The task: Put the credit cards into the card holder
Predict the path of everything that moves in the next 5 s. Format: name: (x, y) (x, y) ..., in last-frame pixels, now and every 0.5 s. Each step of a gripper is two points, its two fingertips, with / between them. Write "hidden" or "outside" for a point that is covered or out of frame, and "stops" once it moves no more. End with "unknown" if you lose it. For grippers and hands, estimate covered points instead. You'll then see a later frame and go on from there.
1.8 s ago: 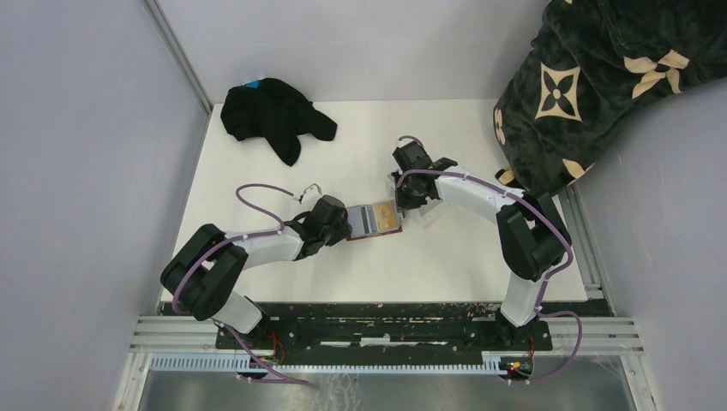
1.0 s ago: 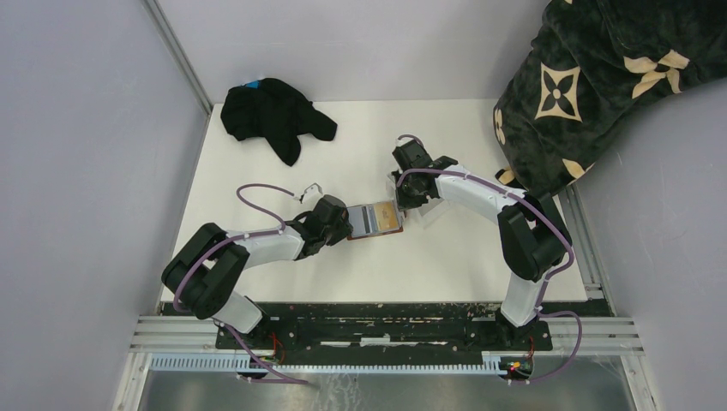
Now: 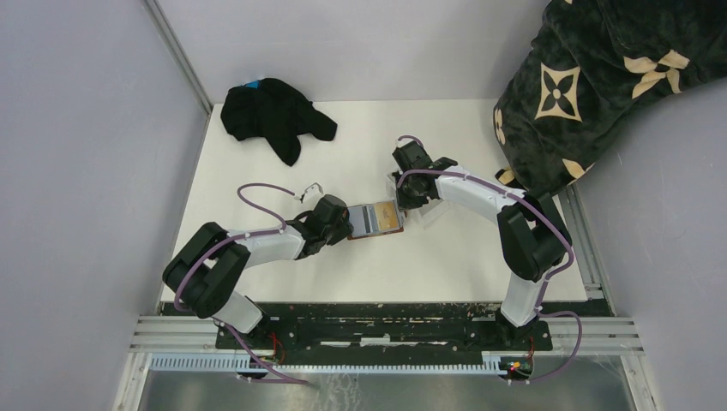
gold credit card: (386, 216) (386, 216) (383, 215) (377, 215) (367, 215) hidden hidden hidden hidden hidden hidden
silver credit card: (400, 209) (400, 209) (398, 208) (395, 207) (390, 205) (376, 201) (383, 205) (390, 207) (394, 207) (385, 202) (371, 198)
robot's left gripper: (342, 236)/(350, 231) (343, 235)/(350, 231) (343, 235)/(350, 231) (343, 235)/(350, 231) (342, 237)/(350, 233) (339, 243)/(346, 239) (333, 250)/(341, 245) (342, 239)/(351, 236) (351, 234)/(360, 231) stops
robot's right gripper: (401, 208)/(401, 208) (400, 208)/(400, 208) (396, 210)/(396, 210) (393, 211)/(393, 211) (388, 209)/(388, 209) (378, 205)/(378, 205) (385, 210)/(385, 210) (392, 211)/(392, 211) (398, 205)/(398, 205) (388, 199)/(388, 199) (373, 199)/(373, 199)

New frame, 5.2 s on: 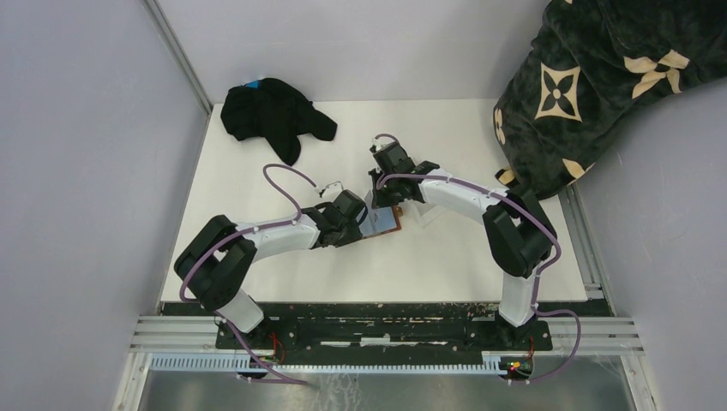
brown card holder with blue sleeves: (373, 221) (370, 221) (369, 226) (358, 233) (355, 236) (354, 236) (353, 237) stops
silver credit card: (370, 201) (371, 205) (371, 211) (369, 212) (365, 216) (361, 222) (358, 226) (356, 229) stops
robot's left gripper: (348, 238)/(357, 235) (348, 239)/(356, 236) (343, 242)/(352, 239) (326, 251)/(339, 247) (324, 242)/(336, 237) (313, 246)/(321, 242) stops
robot's right gripper: (373, 205)/(373, 205) (374, 211)/(374, 211) (376, 214)/(376, 214) (372, 215)/(372, 215) (367, 217)/(367, 217) (363, 224)/(363, 224) (360, 227)/(360, 227) (358, 231)/(358, 231) stops

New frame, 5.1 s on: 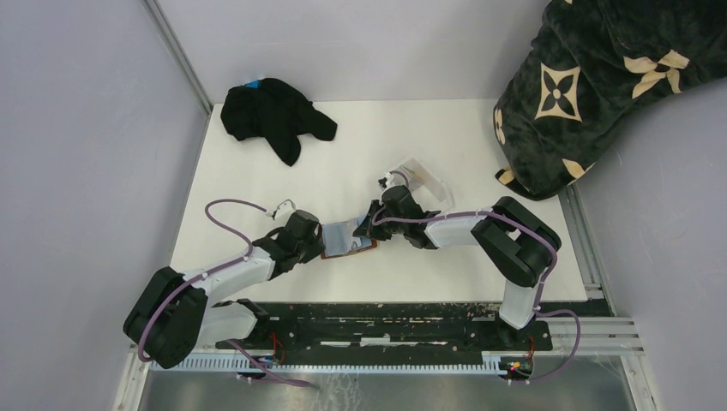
robot's left gripper: (316, 249)/(322, 245) (316, 249)/(321, 246) (317, 250)/(322, 246) (320, 249)/(325, 245) (325, 246)/(329, 244) (326, 246)/(329, 244) (327, 248)/(328, 248) (327, 251)/(327, 251) (319, 254)/(319, 253) (313, 244)/(316, 242) (323, 218)/(336, 213)
robot's right gripper: (354, 234)/(354, 234) (354, 234)/(354, 234) (347, 235)/(347, 235) (347, 241)/(357, 241) (344, 240)/(358, 239) (340, 241)/(356, 239) (338, 245)/(356, 242) (332, 248)/(353, 243) (339, 246)/(361, 236) (341, 226)/(360, 215) (372, 165)/(388, 160)

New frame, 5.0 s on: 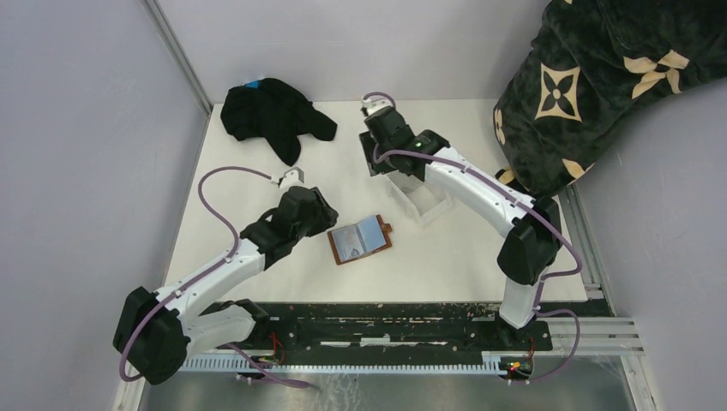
gold credit card: hidden (415, 175) (415, 175) (415, 175) (416, 175) (417, 174) (414, 167) (415, 158) (409, 196) (395, 207) (383, 214)
robot's left gripper: (323, 218)/(336, 212) (340, 209)/(353, 205) (361, 194)/(374, 190) (376, 191)/(387, 188) (382, 193)/(392, 190) (383, 189)/(393, 186) (383, 189)/(393, 186) (380, 185)/(391, 182) (371, 186)/(381, 186) (381, 203)/(385, 206) (369, 203)/(373, 205)
robot's right gripper: (372, 165)/(387, 160) (392, 163)/(409, 159) (403, 162)/(419, 160) (399, 171)/(413, 170) (401, 170)/(411, 170) (401, 167)/(409, 167) (406, 161)/(406, 161) (415, 147)/(415, 147) (414, 188)/(414, 188) (394, 202)/(394, 202) (390, 204)/(390, 204)

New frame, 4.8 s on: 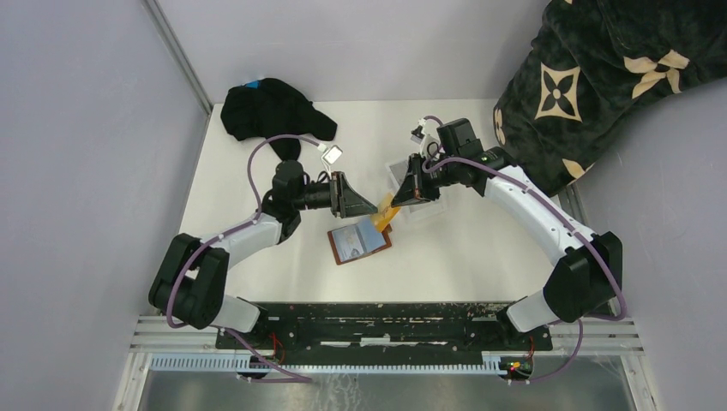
gold credit card: (385, 212) (379, 216) (375, 220) (372, 225) (359, 233) stops
robot's left gripper: (373, 206)/(377, 209) (372, 204)/(374, 206) (372, 211)/(372, 212) (366, 220)/(366, 220) (348, 229)/(348, 229) (342, 236)/(342, 236) (343, 235)/(343, 235) (347, 231)/(347, 231) stops
robot's right gripper: (392, 204)/(392, 204) (386, 206)/(386, 206) (383, 207)/(383, 207) (379, 205)/(382, 206) (382, 203)/(389, 204) (376, 225)/(376, 225) (384, 230)/(384, 230) (390, 232)/(390, 232) (389, 211)/(389, 211) (378, 220)/(378, 220) (381, 229)/(381, 229)

